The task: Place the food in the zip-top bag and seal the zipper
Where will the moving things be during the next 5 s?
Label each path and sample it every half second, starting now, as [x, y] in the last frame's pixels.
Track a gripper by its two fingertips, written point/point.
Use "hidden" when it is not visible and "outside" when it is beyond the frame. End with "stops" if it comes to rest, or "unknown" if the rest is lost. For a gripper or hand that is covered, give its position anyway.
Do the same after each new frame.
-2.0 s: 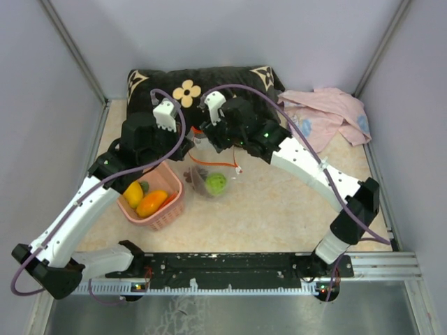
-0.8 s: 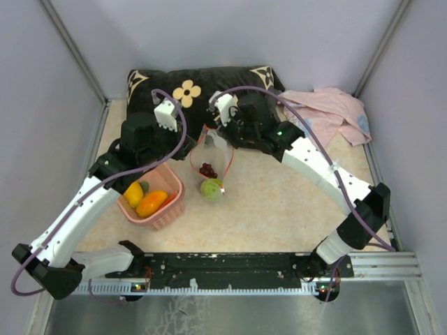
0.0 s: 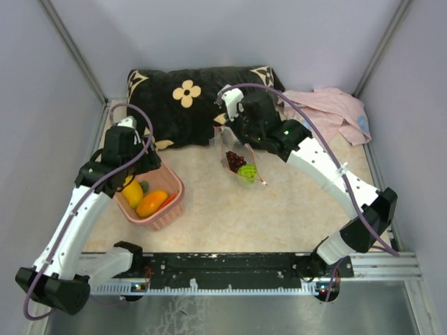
clear zip-top bag with orange zipper: [237, 157] [240, 159] [241, 161] [242, 160] [243, 160] [246, 161] [250, 162] [252, 164] stops
bumpy light green fruit: [247, 174] [247, 177] [247, 179] [248, 179] [250, 179] [254, 179] [257, 180] [259, 182] stops
dark red grapes: [235, 162] [236, 162] [237, 163] [241, 163] [245, 164] [248, 165] [249, 166] [250, 169] [251, 169] [252, 167] [253, 165]
yellow fruit: [133, 193] [133, 193] [133, 193] [138, 189] [143, 184] [143, 186] [142, 189] [142, 191] hidden hidden [152, 175]
orange mango: [152, 203] [152, 203] [152, 203] [155, 199] [158, 194] [158, 195] [157, 198] [154, 197] [154, 197] [152, 196] [148, 196]
small dark green vegetable: [143, 186] [143, 186] [143, 186] [147, 183] [151, 179] hidden hidden hidden hidden [142, 181] [140, 181]
robot's left gripper: [143, 164]/[160, 159] [133, 187]/[153, 176] [125, 194]/[143, 181] [124, 191]/[141, 177] [132, 183]/[148, 171] [134, 188]/[152, 176] [134, 193]/[153, 179] [135, 199]/[152, 187] [134, 190]/[147, 180] [136, 177]/[149, 169] [150, 157]/[156, 155]
robot's right gripper: [233, 129]/[234, 128] [234, 136]/[235, 136] [235, 137]/[235, 137] [237, 132]/[237, 132] [244, 133]/[245, 132] [253, 129]/[253, 128] [252, 130]/[253, 129] [252, 135]/[252, 134] [253, 135]/[254, 135] [259, 126]/[259, 126] [240, 137]/[240, 136]

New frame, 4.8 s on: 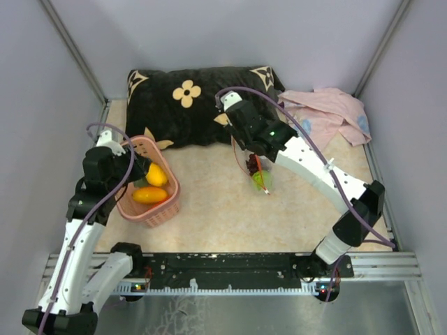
clear zip-top bag with orange zipper: [254, 164] [251, 165] [249, 166] [250, 168] [251, 169] [251, 169] [251, 169] [243, 165] [239, 163] [237, 164] [234, 164]
bumpy light green fruit: [261, 180] [259, 181] [257, 183] [257, 184] [256, 184] [256, 184] [256, 184] [251, 183] [248, 183] [245, 184] [241, 185]
dark red grapes: [254, 165] [253, 166] [252, 168] [254, 169] [254, 170] [254, 170] [254, 170] [250, 169] [248, 169] [246, 169] [243, 170]
yellow fruit: [154, 174] [147, 177] [143, 179] [144, 177] [143, 176] [142, 176] [140, 173] [139, 162] [158, 153] [193, 155] [210, 155]
robot's left gripper: [145, 162]/[151, 160] [140, 165]/[154, 158] [135, 184]/[150, 169] [137, 185]/[149, 168] [135, 181]/[145, 163] [137, 185]/[146, 171] [133, 179]/[144, 166] [135, 170]/[148, 159] [152, 160]/[163, 155] [194, 161]/[203, 162] [211, 161]/[220, 160]
robot's right gripper: [244, 135]/[245, 135] [235, 137]/[235, 137] [236, 141]/[236, 141] [237, 145]/[237, 145] [237, 145]/[237, 145] [238, 145]/[238, 145] [237, 145]/[238, 145] [234, 135]/[234, 135] [228, 137]/[228, 137] [225, 137]/[225, 137] [223, 137]/[223, 136]

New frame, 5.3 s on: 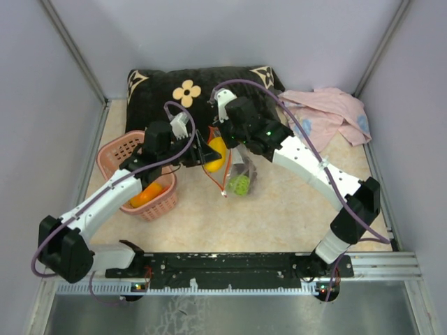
yellow fruit: [215, 154] [217, 151] [228, 171] [231, 169] stops
orange mango: [145, 195] [145, 195] [145, 195] [145, 195] [145, 195] [144, 192] [142, 188] [141, 185] [142, 184] [142, 180] [151, 168]
robot's left gripper: [210, 158]/[220, 156] [211, 154]/[223, 151] [206, 154]/[222, 150] [179, 152]/[199, 147] [137, 181]/[158, 167] [140, 195]/[158, 178] [142, 197]/[157, 180] [137, 191]/[153, 175] [136, 189]/[151, 175] [136, 185]/[149, 175] [135, 172]/[150, 162]
robot's right gripper: [222, 136]/[222, 136] [220, 140]/[220, 140] [223, 138]/[223, 138] [232, 133]/[233, 133] [236, 137]/[236, 137] [239, 139]/[239, 139] [240, 141]/[240, 141] [241, 142]/[241, 141] [239, 142]/[240, 142] [239, 144]/[239, 144] [237, 140]/[237, 140]

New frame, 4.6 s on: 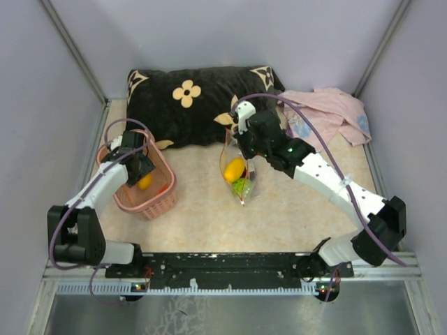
clear zip-top bag with orange zipper: [238, 169] [237, 168] [236, 168] [236, 168] [234, 168] [230, 169] [227, 169] [225, 170] [225, 170] [227, 169] [228, 166]
bumpy light green fruit: [242, 186] [243, 186] [244, 186] [243, 186] [241, 187] [237, 188] stops
yellow fruit: [234, 170] [233, 171] [233, 172] [231, 173] [229, 174] [225, 175] stops
orange mango: [142, 177] [153, 166] [164, 154] [201, 154] [222, 159] [222, 161] [226, 159] [232, 165] stops
robot's left gripper: [135, 181]/[148, 170] [135, 169]/[150, 160] [160, 158]/[173, 155] [206, 159]/[216, 158] [225, 168]/[234, 161] [220, 167]/[232, 159] [221, 163]/[234, 154] [211, 161]/[228, 154] [190, 157]/[209, 152] [208, 163]/[215, 162] [213, 160]/[213, 160]
robot's right gripper: [238, 144]/[239, 144] [237, 140]/[237, 140] [233, 141]/[234, 141] [230, 141]/[231, 141] [230, 139]/[230, 139] [229, 140]/[229, 140] [227, 142]/[228, 142] [227, 141]/[227, 141] [227, 141]/[227, 141] [225, 143]/[226, 143] [227, 144]/[237, 138]

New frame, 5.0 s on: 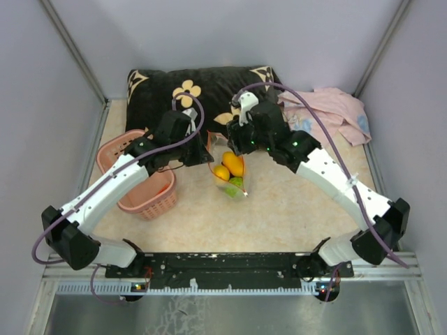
clear zip-top bag with orange zipper: [228, 166] [230, 164] [231, 163] [237, 157] [230, 163] [225, 168] [226, 171] stops
bumpy light green fruit: [234, 186] [236, 185] [238, 184] [254, 177] [248, 179] [244, 179] [246, 179] stops
yellow fruit: [221, 174] [222, 174] [223, 175] [234, 170] [229, 177] [225, 182] [228, 184] [230, 184] stops
orange mango: [233, 164] [234, 163] [234, 163] [243, 156] [232, 162] [223, 167] [224, 169] stops
robot's left gripper: [213, 160]/[213, 160] [215, 156]/[215, 156] [214, 156]/[214, 156] [210, 150]/[210, 150] [197, 154]/[205, 151] [153, 162]/[173, 157] [142, 188]/[163, 185] [149, 196]/[168, 192] [149, 192]/[161, 184] [149, 199]/[164, 189] [147, 195]/[160, 186]
robot's right gripper: [228, 144]/[238, 138] [240, 167]/[250, 162] [250, 170]/[252, 170] [251, 146]/[251, 146] [248, 154]/[249, 154] stops

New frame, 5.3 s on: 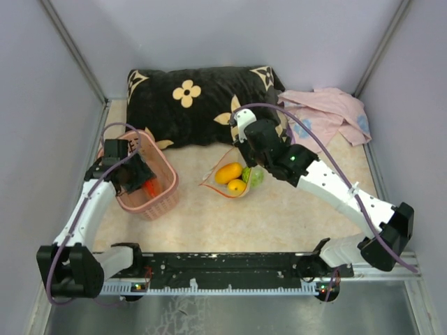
clear zip-top bag with orange zipper: [233, 174] [228, 171] [227, 171] [226, 172] [226, 172] [228, 172] [228, 170] [230, 170] [231, 170] [226, 171] [220, 173]
bumpy light green fruit: [252, 176] [248, 175] [247, 176] [244, 177] [244, 179] [244, 181] [246, 179] [248, 177] [248, 176] [243, 179] [237, 182]
yellow fruit: [237, 186] [230, 184] [226, 184] [222, 186] [221, 186] [221, 186] [224, 183] [224, 183] [222, 183] [219, 186] [215, 188]
orange mango: [228, 173] [216, 176] [215, 175] [212, 177] hidden hidden hidden hidden hidden hidden [194, 182]
watermelon slice: [148, 184] [149, 165] [170, 155] [206, 159] [218, 165] [218, 165] [220, 165] [220, 167] [221, 167] stops
robot's left gripper: [141, 186]/[154, 176] [140, 158]/[153, 151] [171, 144]/[181, 146] [210, 147]/[218, 160] [222, 155]/[228, 173] [217, 155]/[224, 173] [215, 150]/[224, 173] [194, 138]/[211, 155] [198, 157]/[213, 173] [197, 161]/[210, 174] [202, 163]/[202, 163]
robot's right gripper: [245, 151]/[245, 150] [237, 148]/[238, 148] [234, 148]/[234, 148] [231, 150]/[231, 150] [231, 153]/[231, 153] [231, 153]/[231, 152] [232, 151]/[233, 151] [235, 149]/[235, 149] [234, 149]/[235, 149] [233, 150]/[233, 149] [234, 147]/[238, 145]

